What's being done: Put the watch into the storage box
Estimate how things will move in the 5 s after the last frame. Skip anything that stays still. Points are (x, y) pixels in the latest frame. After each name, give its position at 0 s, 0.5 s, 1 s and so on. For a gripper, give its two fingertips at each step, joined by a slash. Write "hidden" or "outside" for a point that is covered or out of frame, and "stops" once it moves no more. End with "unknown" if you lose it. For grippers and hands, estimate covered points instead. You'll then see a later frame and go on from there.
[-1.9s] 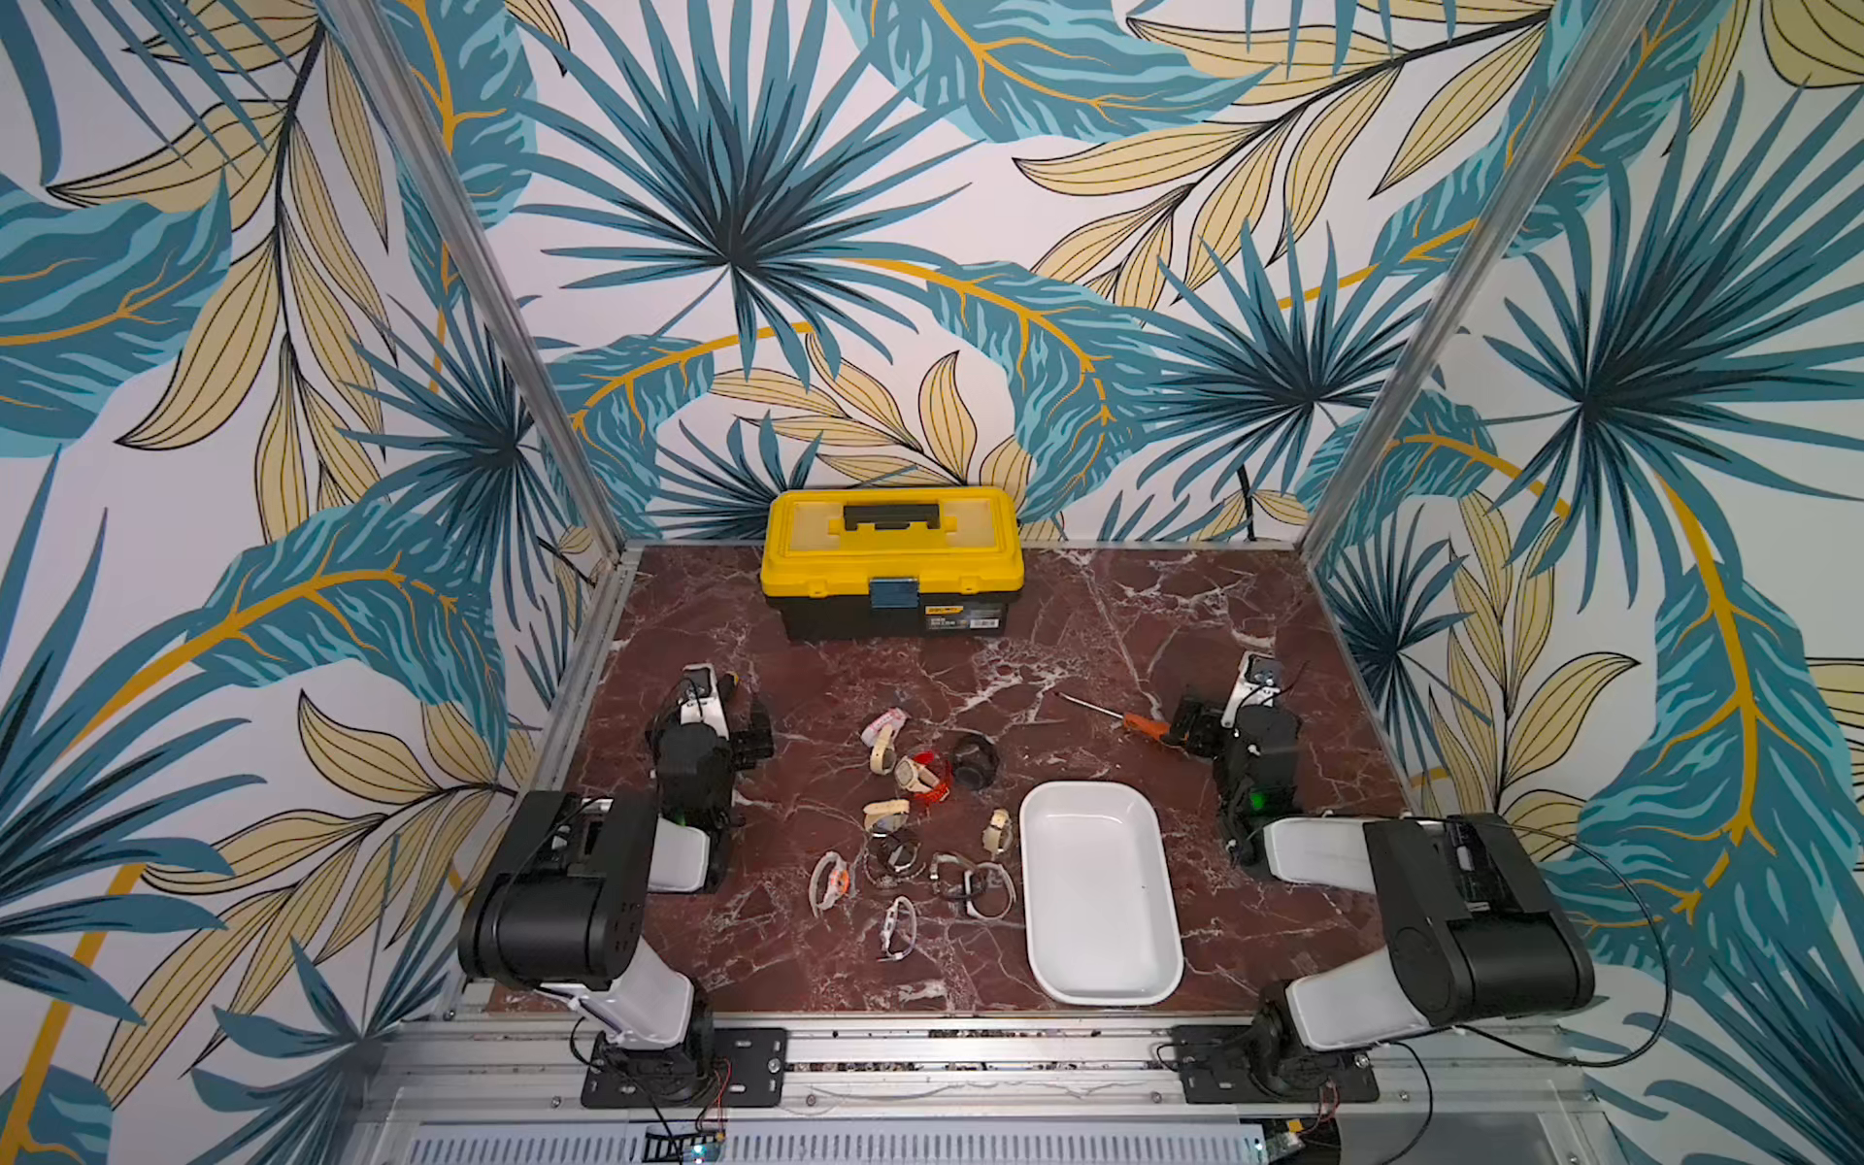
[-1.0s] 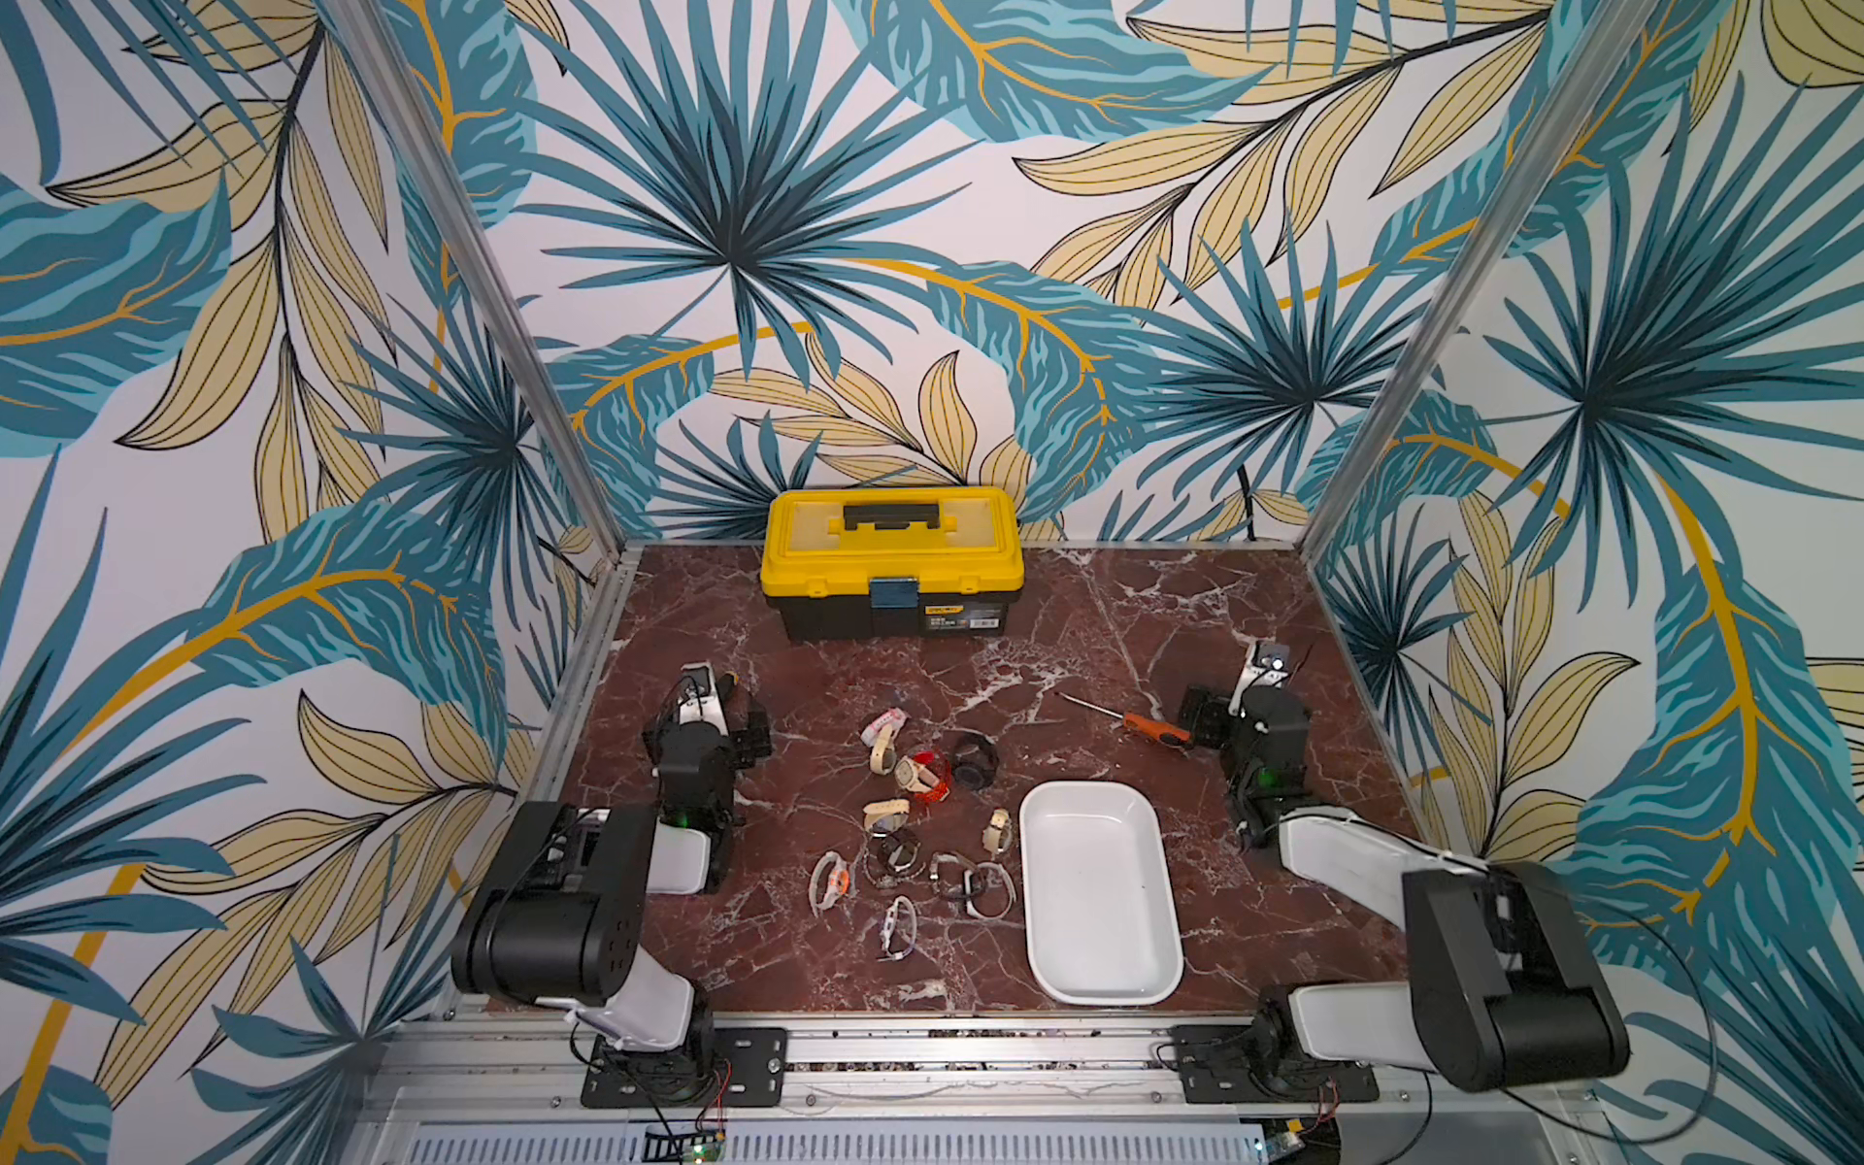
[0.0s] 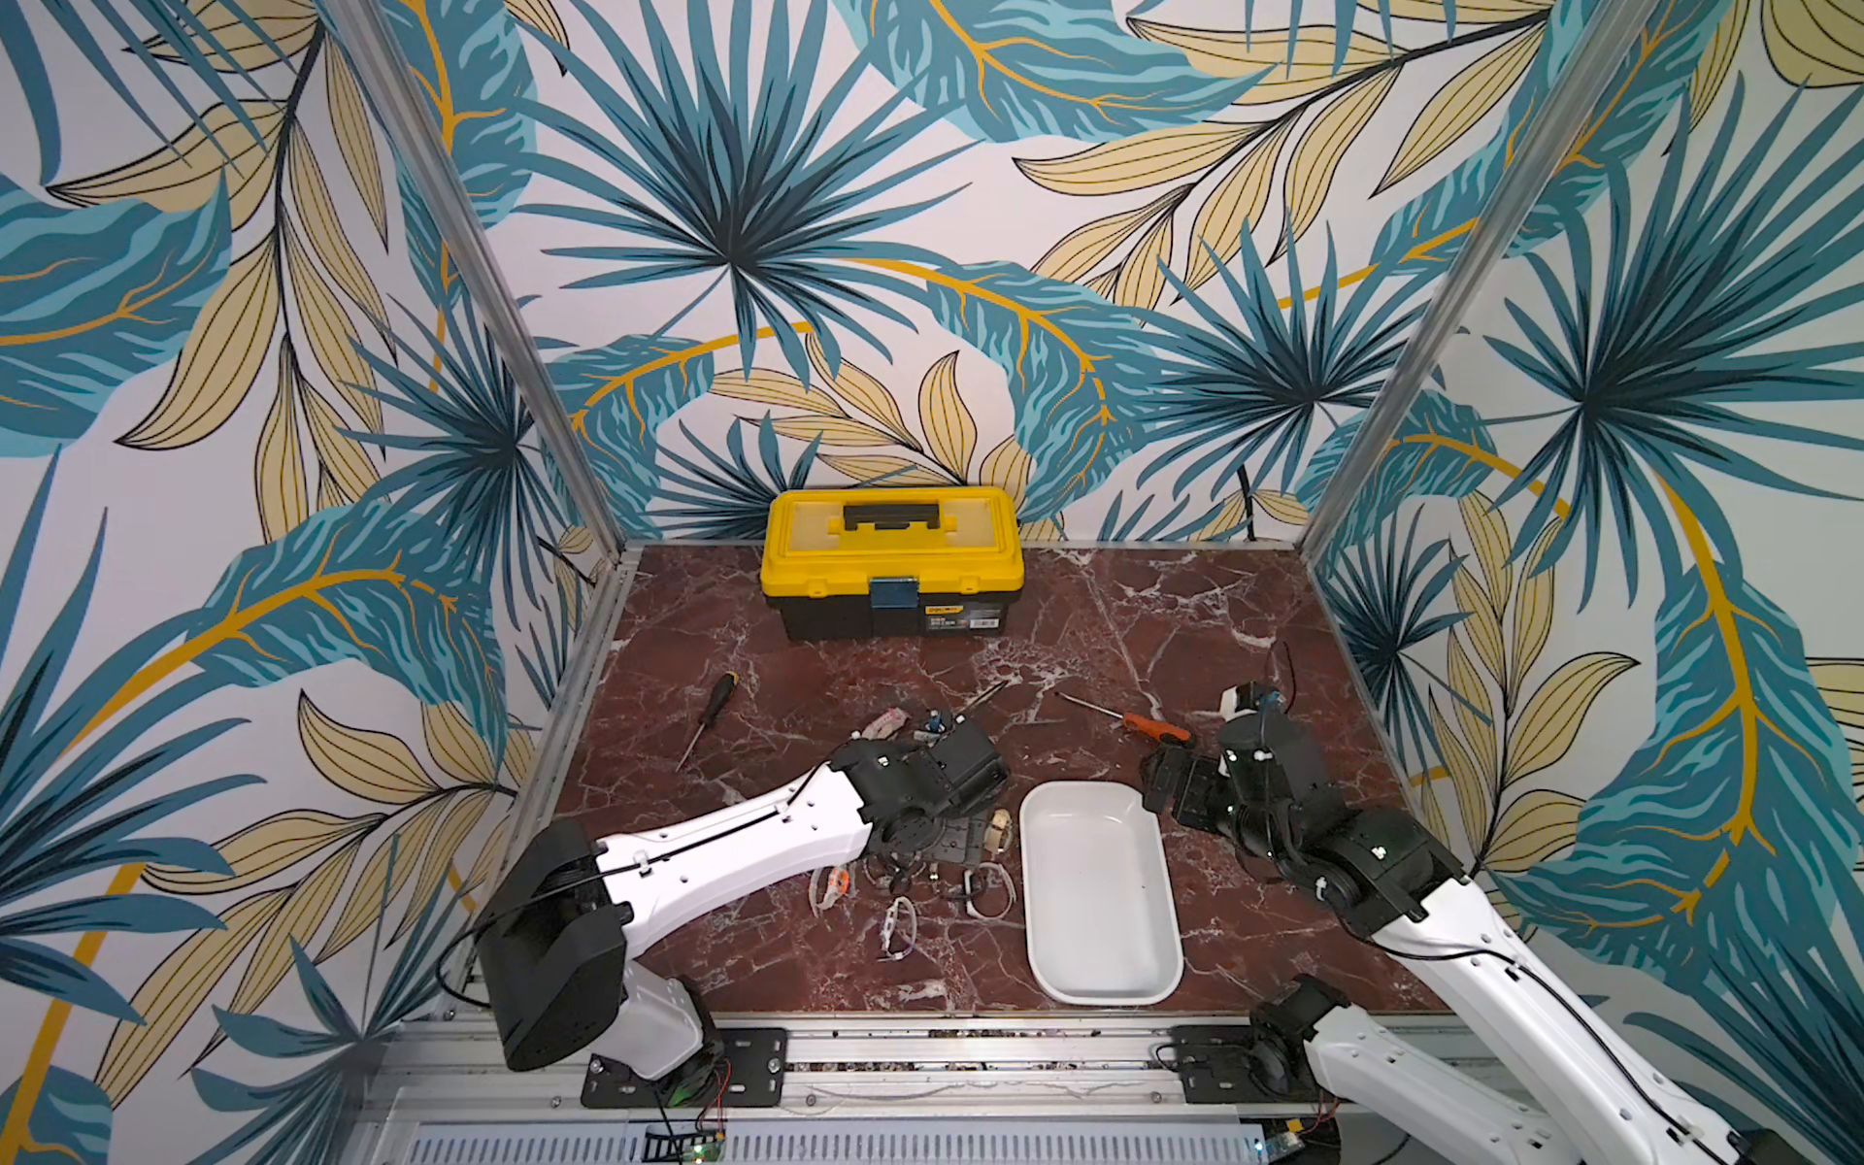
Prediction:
grey-brown strap watch: (950, 874) hidden hidden hidden hidden hidden hidden (1060, 839) stops
robot's left gripper: (894, 822)/(966, 835) (919, 843)/(971, 849) (923, 862)/(965, 866) (935, 871)/(953, 874) (930, 874)/(939, 876) (987, 778)/(996, 781) (1043, 800)/(1051, 804) (1040, 816)/(1048, 820) (1034, 799)/(1071, 818) (957, 742)/(1026, 763) (749, 791)/(844, 792)
robot's right gripper: (1144, 764)/(1221, 786) (1137, 779)/(1215, 798) (1109, 832)/(1180, 826) (1081, 891)/(1145, 859) (1075, 898)/(1140, 852) (1090, 892)/(1149, 839) (1115, 889)/(1176, 840) (1114, 885)/(1176, 838) (1112, 883)/(1175, 836) (1104, 873)/(1165, 829) (952, 911)/(1013, 877)

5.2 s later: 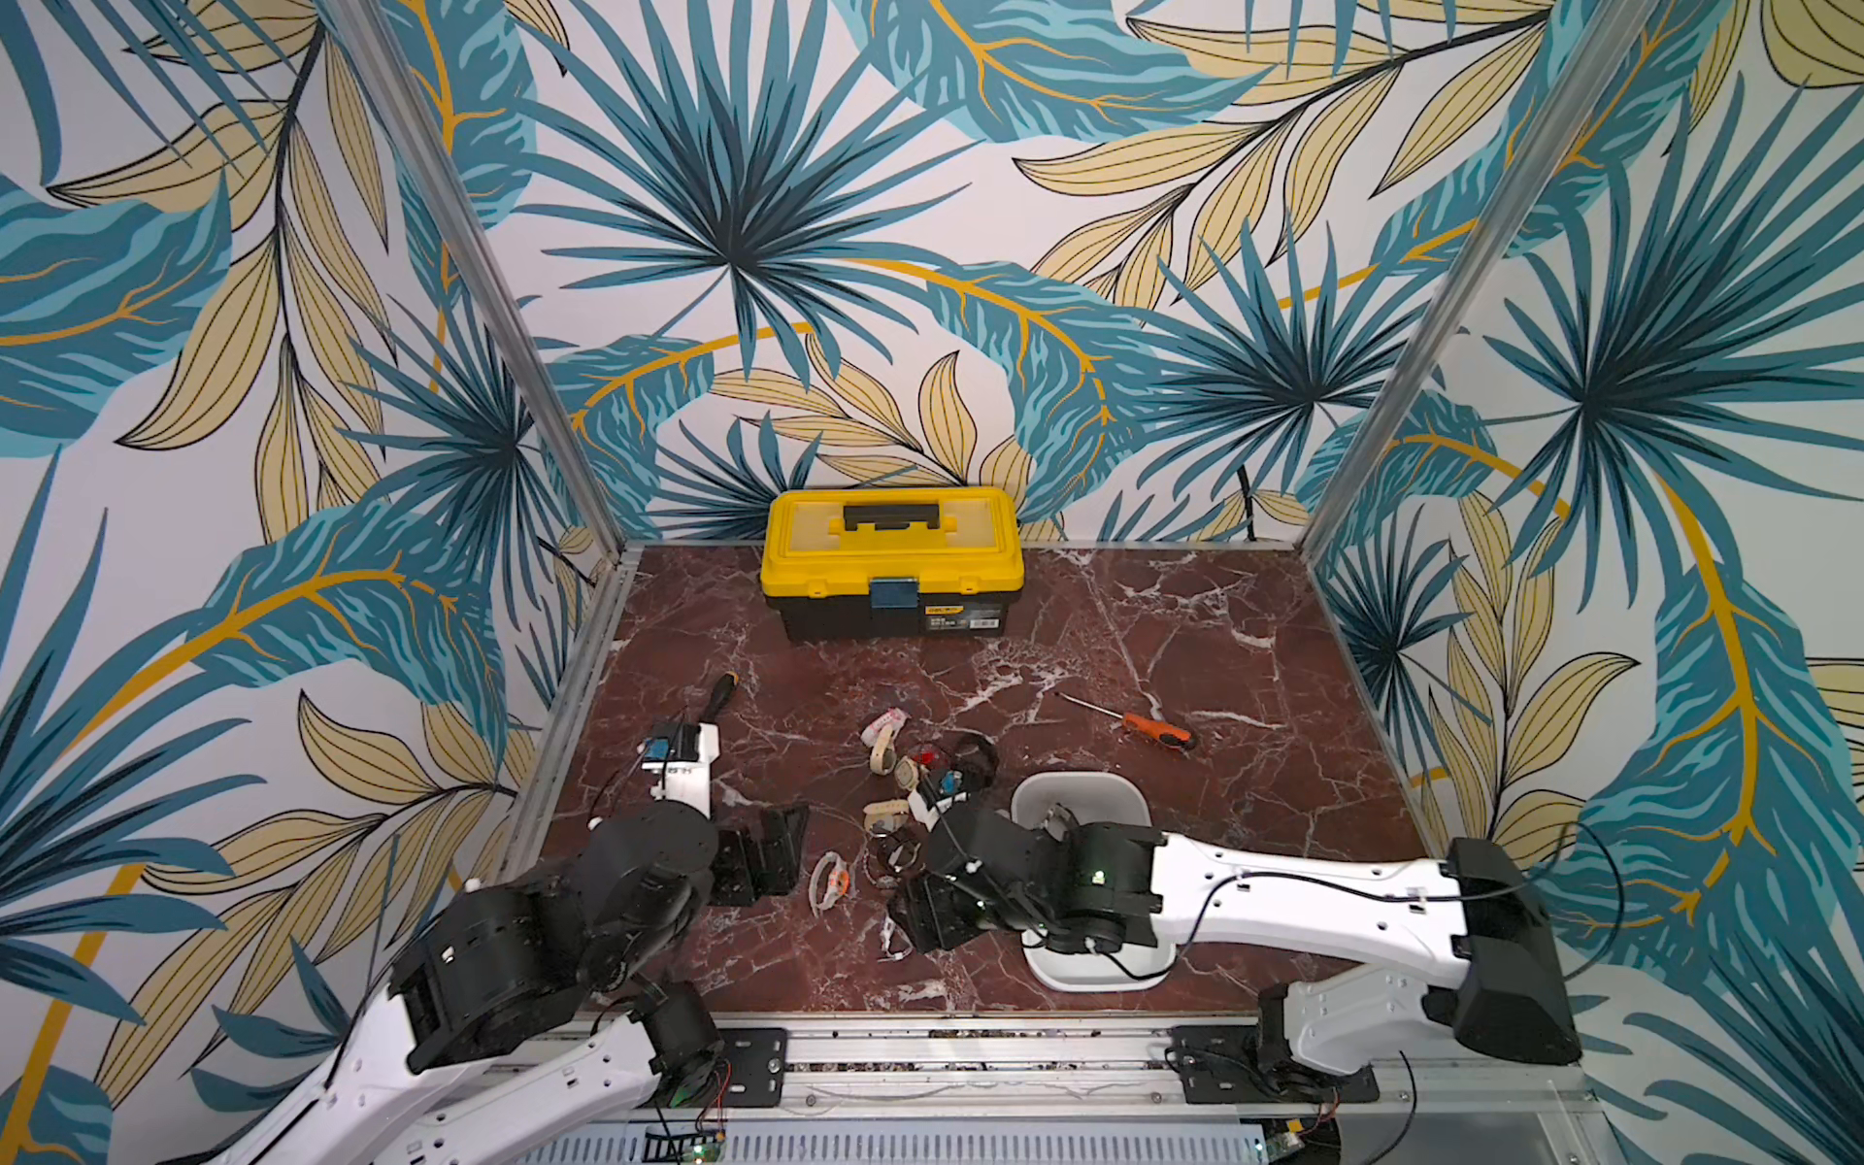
robot's left gripper: (718, 811)/(808, 810) (759, 820)/(841, 832) (776, 859)/(844, 886) (718, 933)/(794, 946) (698, 947)/(776, 969) (692, 940)/(769, 977) (692, 939)/(768, 978) (696, 939)/(773, 978) (742, 902)/(817, 947) (891, 874)/(954, 959) (925, 877)/(981, 968)
robot's right gripper: (891, 908)/(945, 885) (853, 923)/(901, 910) (854, 926)/(901, 916) (861, 928)/(908, 919) (859, 928)/(901, 922) (859, 929)/(898, 924) (869, 931)/(896, 928) (874, 925)/(885, 923) (890, 858)/(901, 858) (1058, 852)/(1068, 853) (1046, 878)/(1057, 880)

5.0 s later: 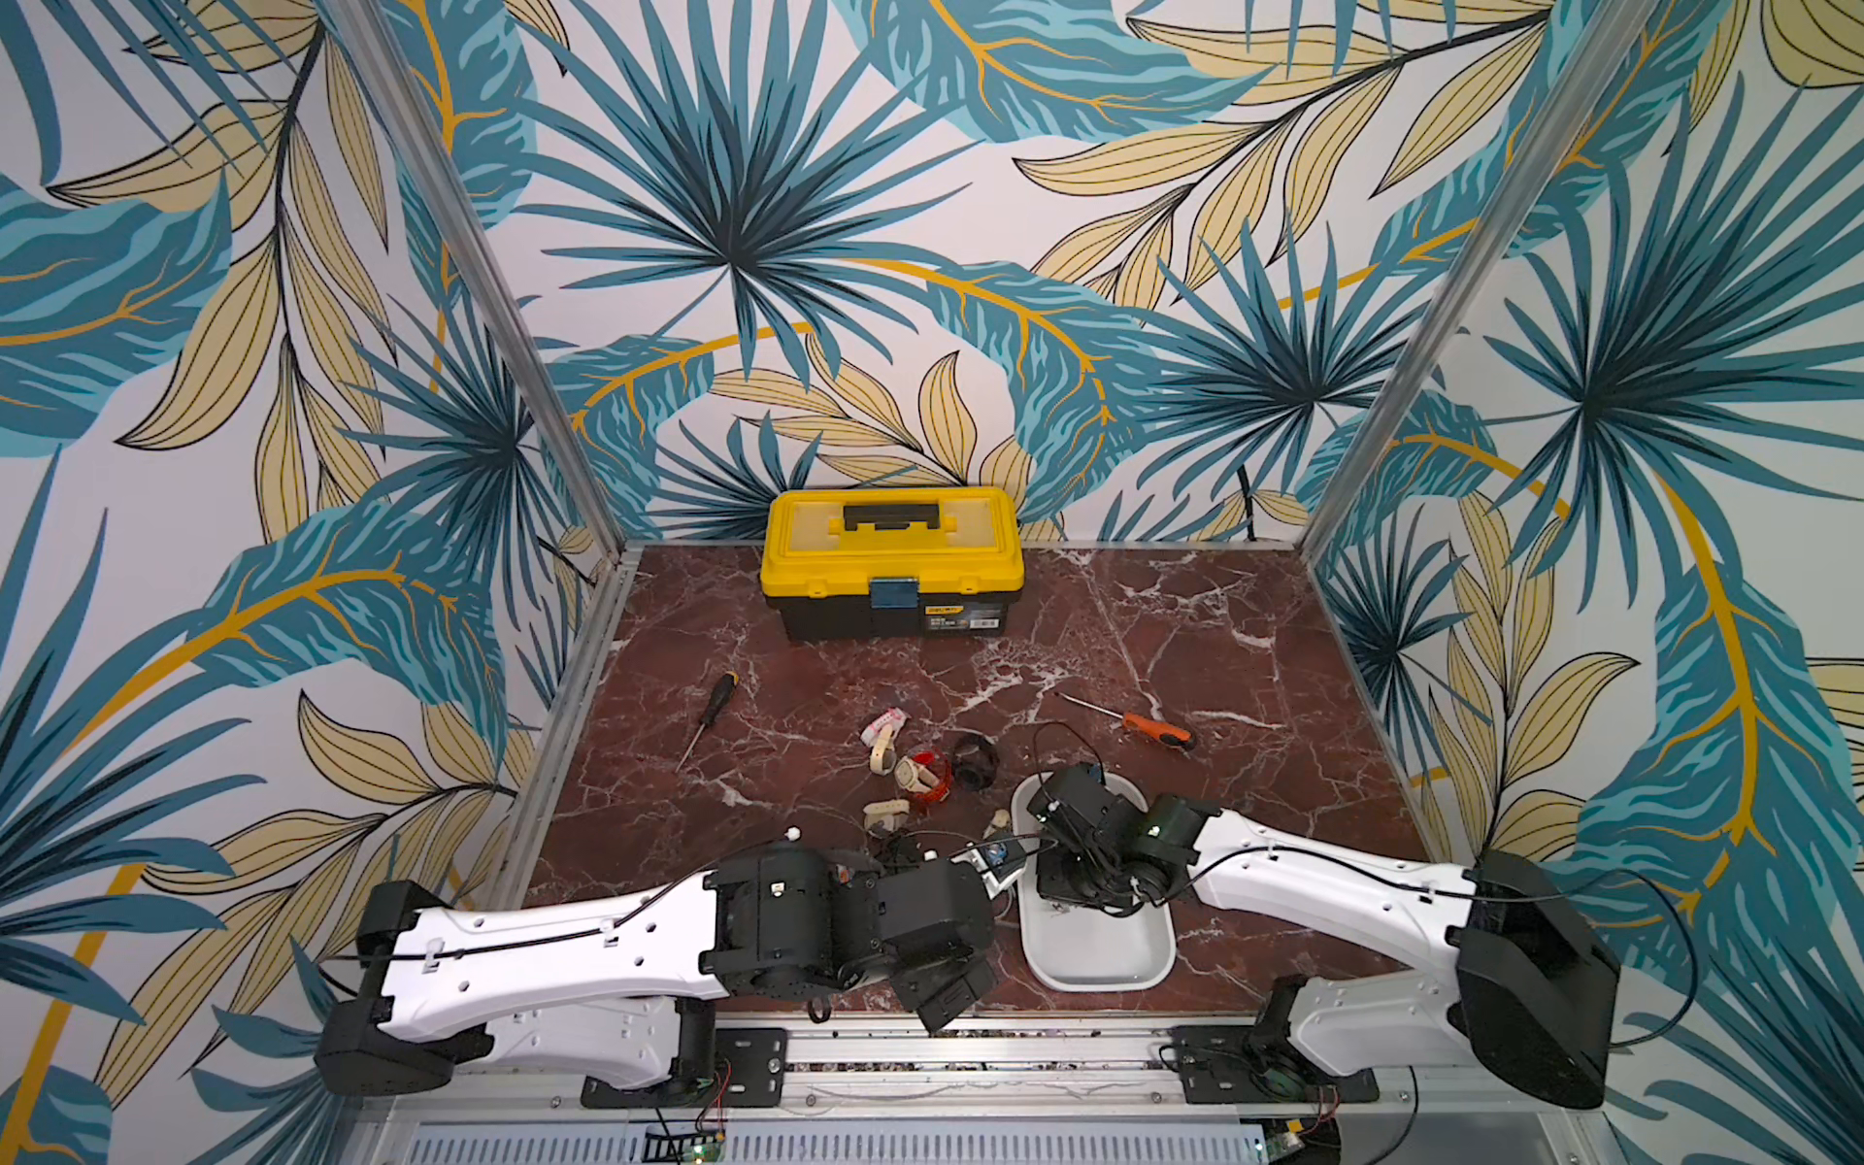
orange and white watch: hidden hidden hidden (830, 880) (830, 880) (830, 880) (836, 885) (831, 876) (919, 853) (1072, 868) (1078, 881)
robot's left gripper: (925, 877)/(981, 968) (907, 885)/(963, 975) (839, 845)/(919, 886) (812, 866)/(881, 874) (817, 869)/(870, 875) (825, 868)/(863, 873) (836, 871)/(849, 872) (834, 870)/(842, 871) (950, 820)/(958, 822) (1082, 856)/(1090, 860) (1091, 870)/(1099, 874)
robot's right gripper: (1046, 878)/(1057, 880) (1016, 876)/(1048, 882) (1028, 838)/(1090, 841) (1029, 901)/(1094, 863) (1025, 927)/(1087, 871) (1034, 924)/(1095, 864) (1041, 917)/(1105, 857) (1052, 899)/(1120, 845) (1089, 875)/(1159, 833) (1101, 885)/(1169, 839) (1109, 887)/(1177, 841)

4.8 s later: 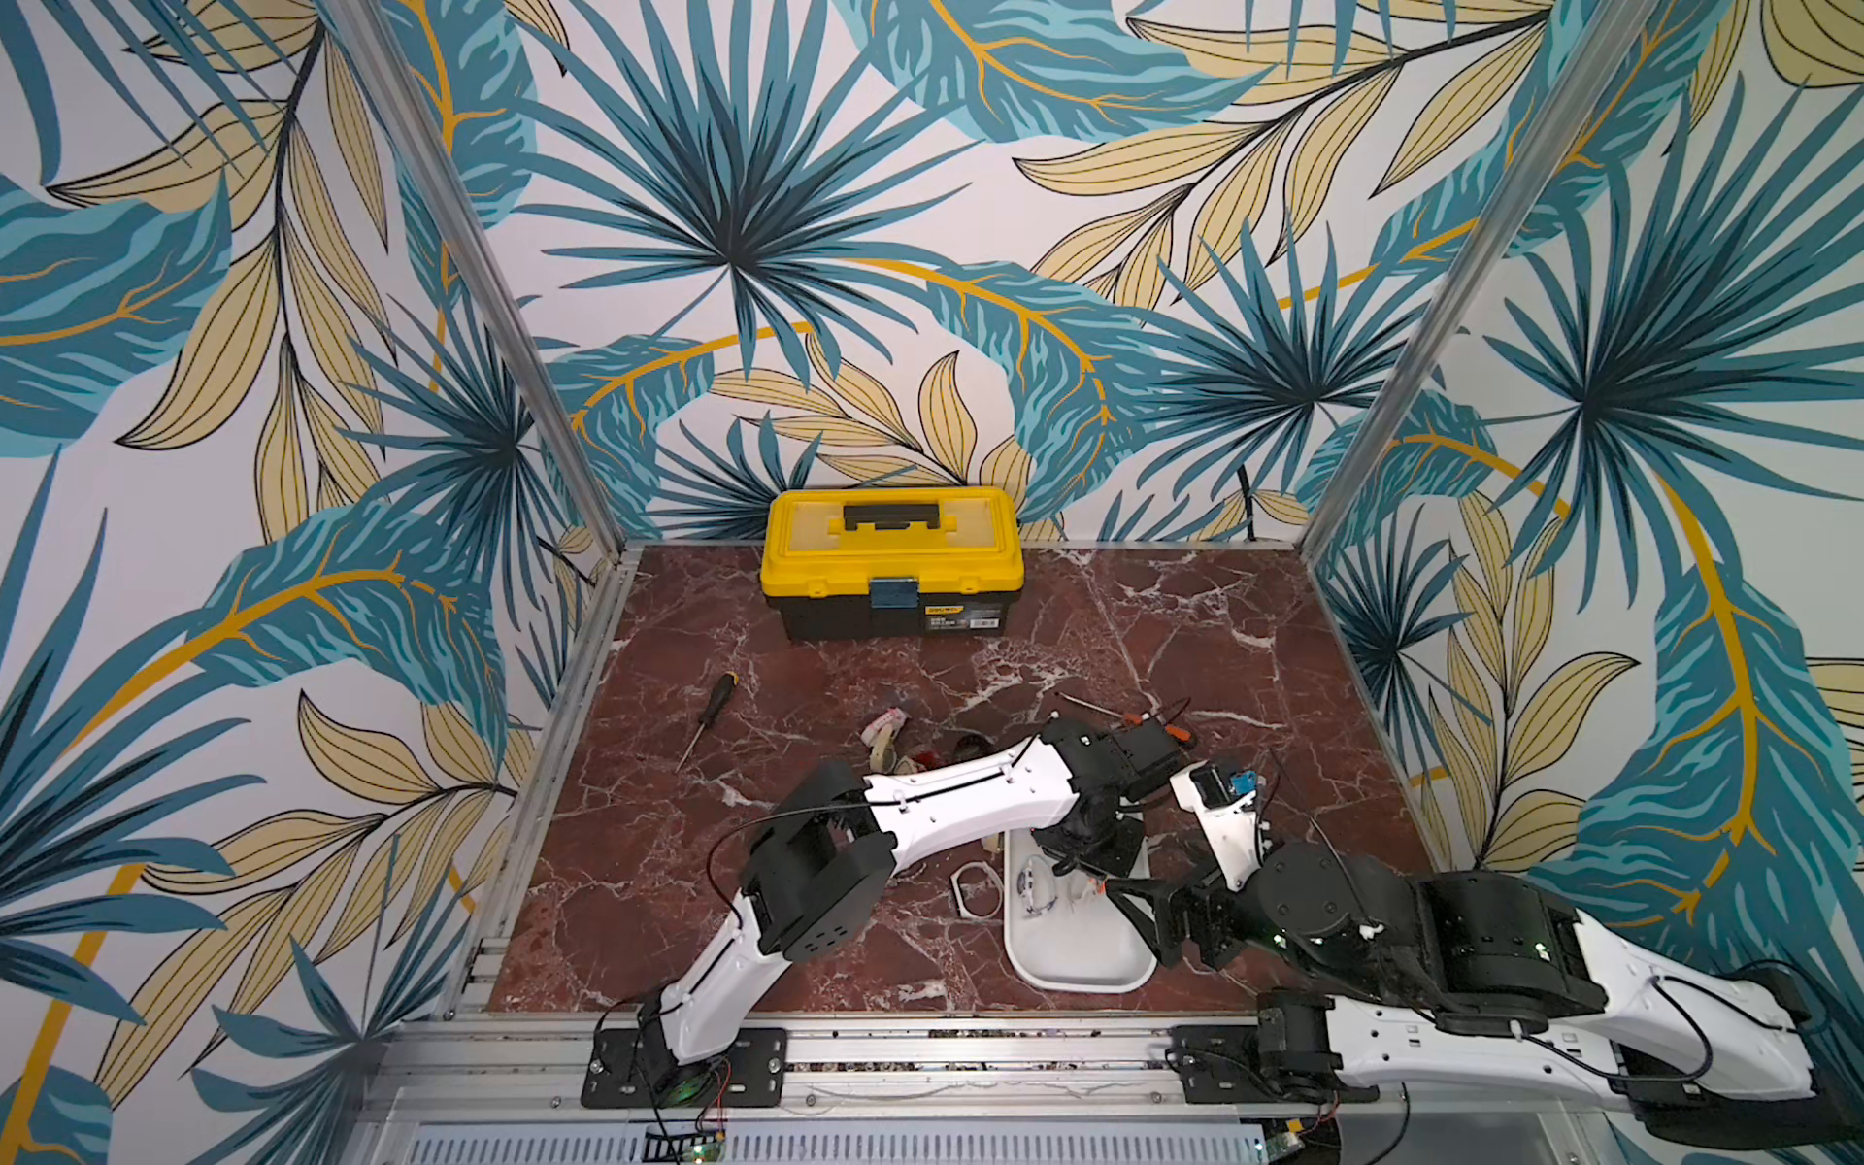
robot's left gripper: (1096, 866)/(1104, 869) (1075, 861)/(1114, 878) (1062, 807)/(1114, 826) (889, 724)/(979, 749) (845, 839)/(923, 900) (807, 846)/(886, 914) (789, 848)/(866, 913) (795, 851)/(871, 918) (790, 851)/(867, 918) (780, 849)/(858, 915) (795, 847)/(871, 917)
robot's right gripper: (1108, 886)/(1176, 840) (1109, 887)/(1177, 841) (1116, 896)/(1185, 848) (1080, 894)/(1154, 849) (944, 885)/(1009, 859) (913, 905)/(956, 891) (925, 917)/(958, 905) (937, 908)/(968, 896) (942, 904)/(960, 898) (937, 887)/(949, 883) (1022, 819)/(1034, 818)

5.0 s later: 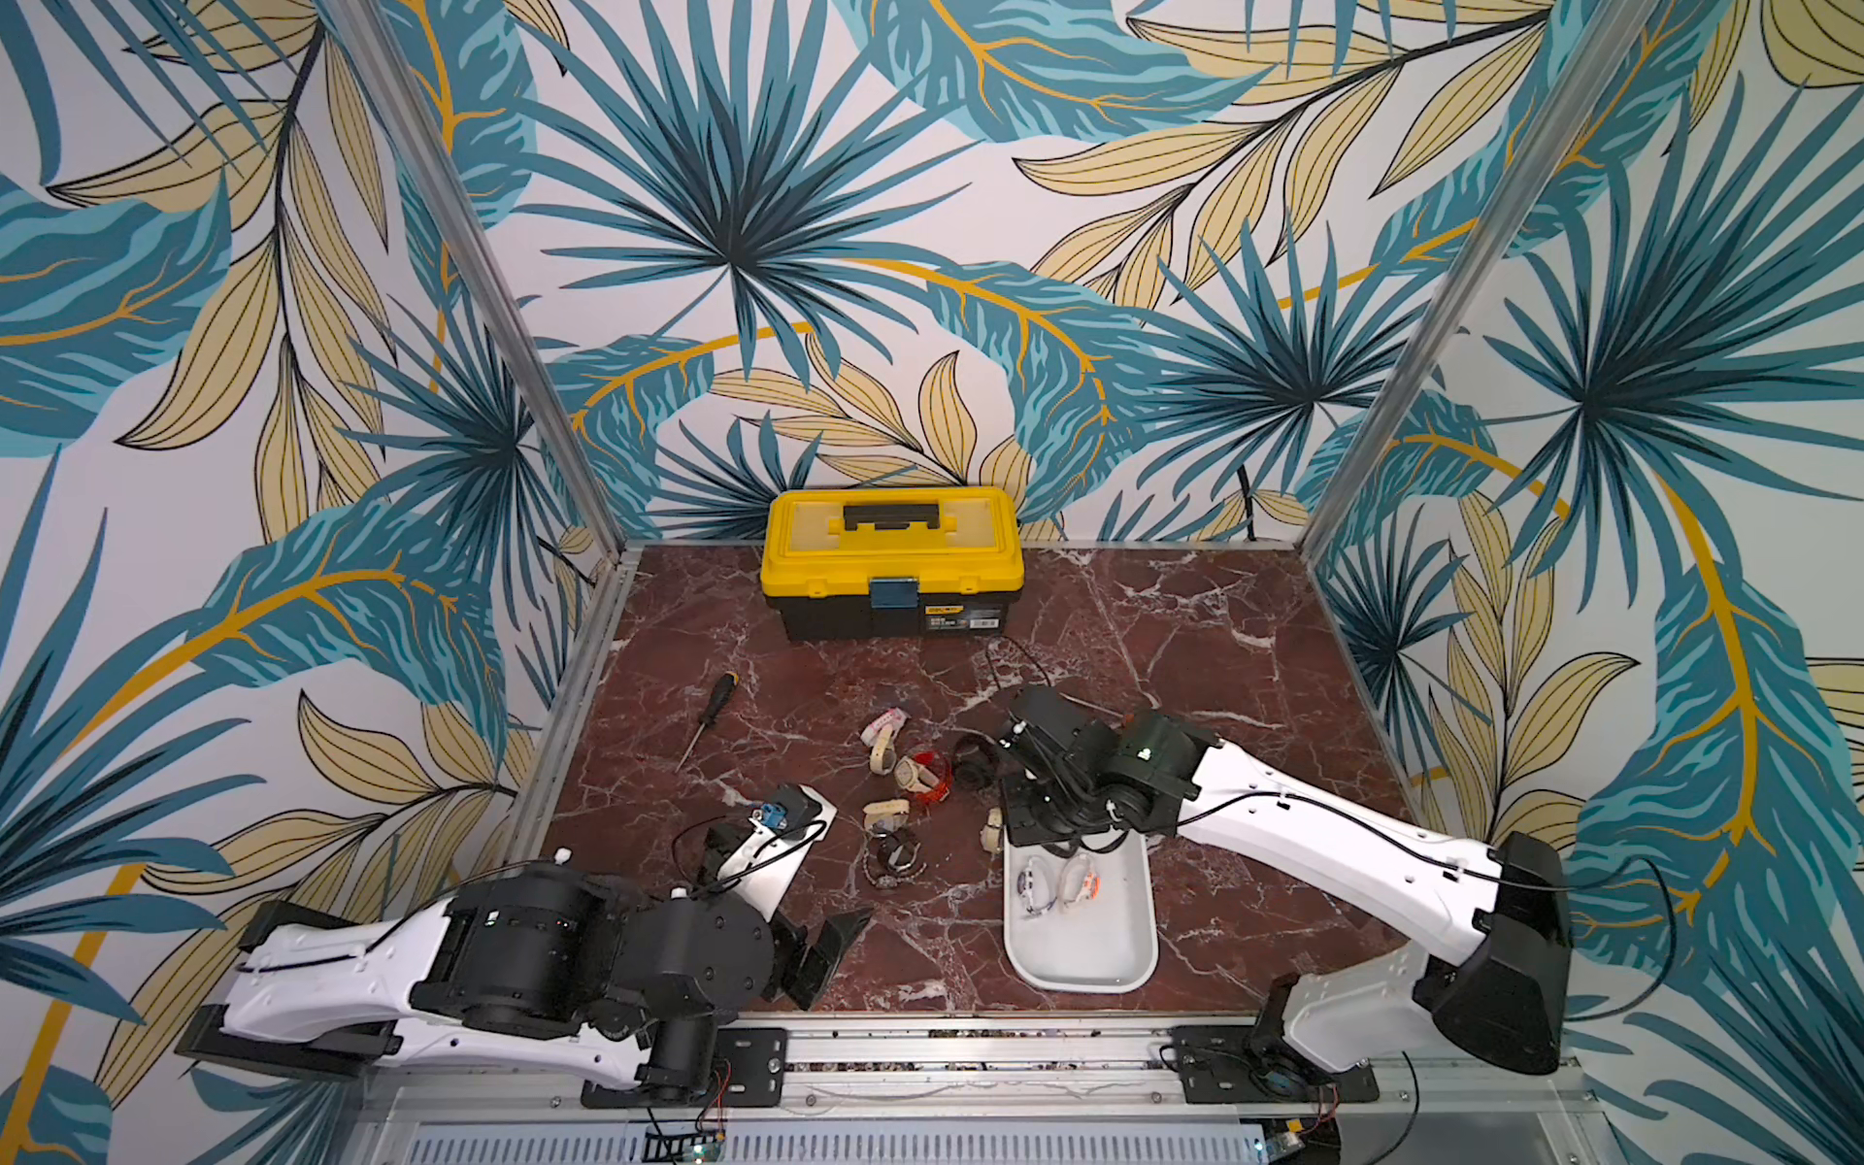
dark watch with rose-gold face: (894, 853) (894, 853) (894, 853) (894, 853) (894, 853) hidden hidden hidden hidden (926, 836) (988, 857)
robot's left gripper: (793, 847)/(870, 916) (809, 845)/(885, 916) (805, 848)/(881, 917) (810, 846)/(887, 914) (803, 856)/(891, 882) (837, 870)/(911, 886) (859, 852)/(904, 869) (871, 842)/(895, 853) (877, 842)/(885, 846) (889, 817)/(893, 818) (963, 857)/(967, 858)
robot's right gripper: (1011, 818)/(1022, 817) (1076, 828)/(1087, 827) (1073, 832)/(1084, 830) (1062, 826)/(1093, 823) (1078, 811)/(1141, 806) (1106, 870)/(1157, 856) (1101, 870)/(1155, 857) (1099, 873)/(1154, 861) (1096, 870)/(1151, 859) (1093, 868)/(1150, 857) (1116, 887)/(1171, 873)

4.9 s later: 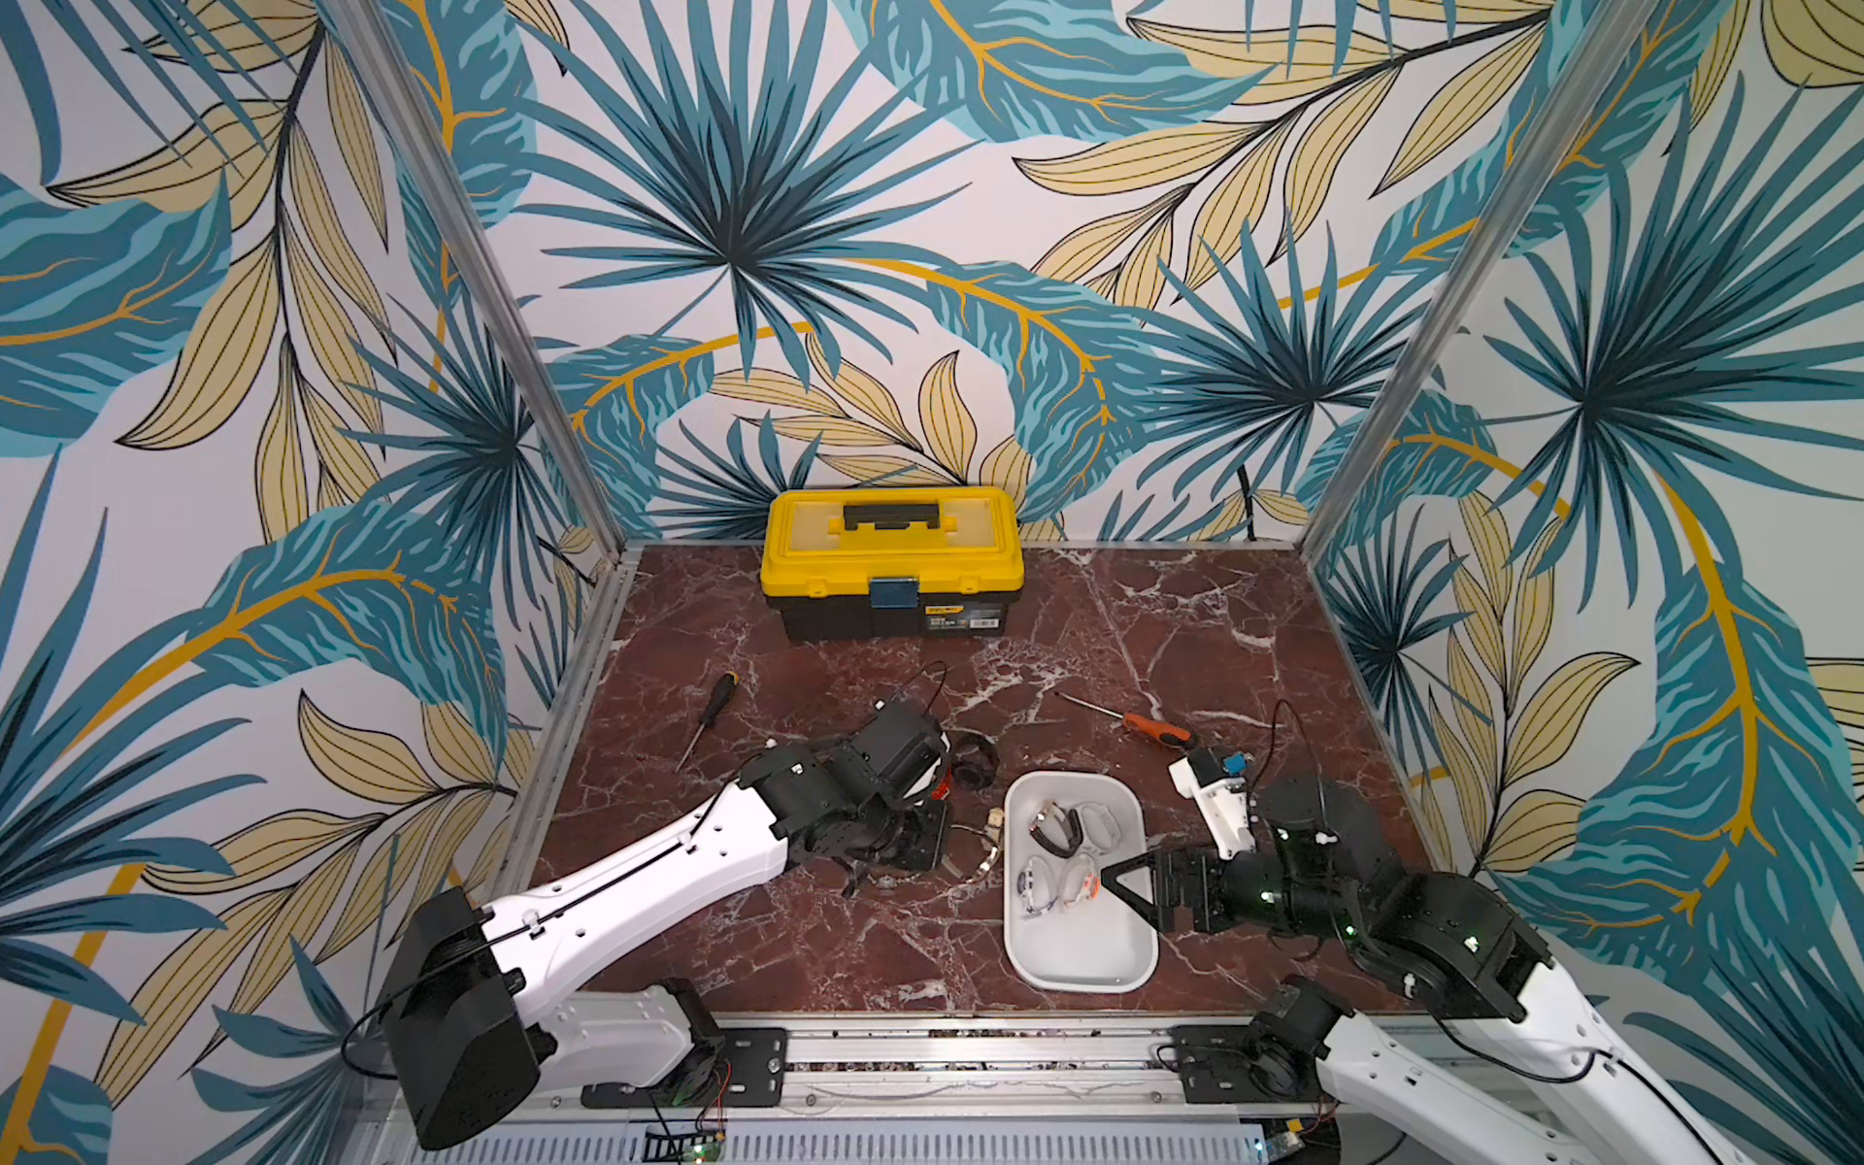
dark watch with rose-gold face: (967, 848) (1071, 894) (1092, 913) (1103, 927) stops
robot's left gripper: (940, 848)/(944, 848) (1044, 885)/(1048, 886) (1070, 917)/(1074, 917) (1078, 917)/(1087, 919) (1045, 903)/(1094, 918) (1002, 814)/(1074, 840) (828, 803)/(910, 831) (734, 854)/(820, 859) (721, 858)/(807, 861) (723, 855)/(808, 866) (741, 848)/(822, 872)
robot's right gripper: (1103, 876)/(1160, 865) (1155, 913)/(1210, 894) (1155, 915)/(1211, 894) (1150, 917)/(1206, 897) (1145, 915)/(1203, 894) (1124, 902)/(1180, 882) (980, 907)/(1045, 878) (871, 880)/(913, 845) (873, 896)/(906, 859) stops

